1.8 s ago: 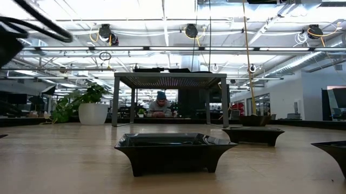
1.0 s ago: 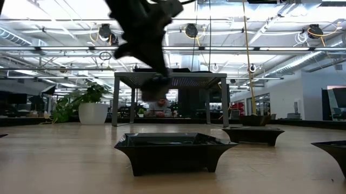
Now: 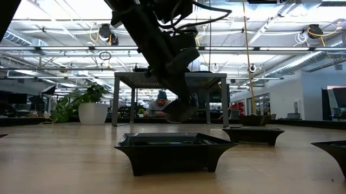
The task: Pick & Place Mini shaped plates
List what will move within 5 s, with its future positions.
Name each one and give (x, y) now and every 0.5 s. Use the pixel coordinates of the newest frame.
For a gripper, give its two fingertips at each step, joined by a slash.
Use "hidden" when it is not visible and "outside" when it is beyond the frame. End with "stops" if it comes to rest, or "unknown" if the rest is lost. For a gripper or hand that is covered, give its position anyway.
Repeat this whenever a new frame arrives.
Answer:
black leaf-shaped dish: (180, 109) (176, 114) (181, 118) (177, 124) stops
black square dish: hidden hidden hidden hidden hidden hidden hidden (68, 135) (99, 133) (119, 133) (119, 133)
robot's left gripper: (188, 97)/(189, 98) (185, 101)/(186, 101) (185, 101)/(187, 101) (183, 61)/(193, 47) (58, 62)/(81, 28) outside outside/(26, 139) (63, 139)/(75, 137) (145, 126)/(146, 126) (122, 114)/(131, 107) (128, 126)/(132, 128)

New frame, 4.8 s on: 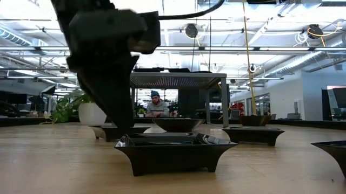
black square dish: (119, 133) (118, 133) (124, 128) (156, 103) (170, 64) (178, 47) (180, 60) (180, 67) stops
robot's left gripper: (125, 127)/(131, 128) (130, 126)/(131, 127) (127, 134)/(129, 139) (159, 113)/(159, 113) (182, 8)/(182, 8) (180, 45)/(180, 45) (183, 58)/(183, 58) (181, 63)/(181, 63) (184, 52)/(186, 55) (188, 37)/(192, 38) (192, 38)/(196, 35)

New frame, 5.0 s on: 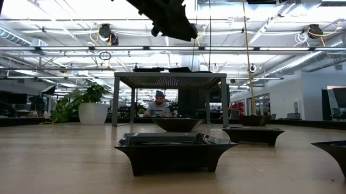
black square dish: (253, 136) (253, 136) (253, 136) (253, 136) (234, 96) (214, 57) (194, 35) (183, 55) (179, 63) (180, 67) (179, 68)
robot's left gripper: (192, 38)/(196, 35) (225, 43)/(232, 37) (255, 84)/(261, 84) (246, 124)/(248, 131) (237, 139)/(237, 139) (248, 23)/(249, 22) (193, 34)/(193, 34) (179, 61)/(179, 61) (177, 64)/(177, 64) (176, 64)/(177, 65) (187, 48)/(188, 49)

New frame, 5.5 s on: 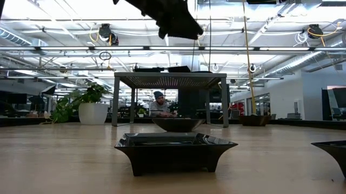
black square dish: (175, 153) (175, 153) (175, 153) (175, 153) (172, 150) (157, 143) (178, 102) (199, 49) (188, 33) (181, 58) (180, 65)
robot's left gripper: (198, 36)/(202, 31) (215, 42)/(224, 28) (202, 97)/(206, 82) (182, 110)/(166, 99) (157, 145)/(128, 164) (154, 148)/(142, 157) (202, 114)/(202, 115) (217, 7)/(217, 7) (196, 31)/(196, 31) (187, 53)/(187, 53) (190, 62)/(190, 62)

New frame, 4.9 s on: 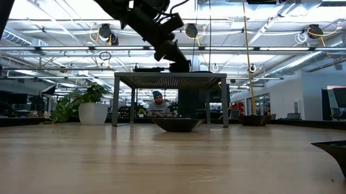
robot's left gripper: (188, 62)/(188, 62) (190, 64)/(190, 64) (186, 59)/(186, 59) (184, 62)/(185, 63) (190, 39)/(192, 45) (209, 14)/(214, 12) outside outside (285, 28)/(284, 6) outside outside

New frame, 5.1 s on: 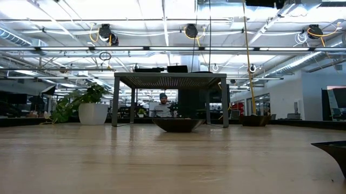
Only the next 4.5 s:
black leaf-shaped dish: (177, 124) (177, 124) (177, 124) (177, 124) (177, 124) (177, 124) (179, 110) (193, 51) (207, 45) (203, 65)
robot's left gripper: outside (76, 25)/(44, 18) (125, 45)/(115, 42) (141, 46)/(140, 44) (141, 42)/(141, 39) (132, 39)/(129, 37) (127, 41)/(123, 40) (126, 42)/(122, 41) (135, 42)/(131, 42) (135, 44)/(133, 44)
robot's right gripper: (244, 3)/(245, 7) outside/(231, 8) outside (204, 60)/(200, 63) (214, 122)/(202, 116) (193, 140)/(184, 130) (191, 135)/(191, 135) (198, 47)/(198, 47) (211, 55)/(211, 55) (211, 72)/(211, 72)

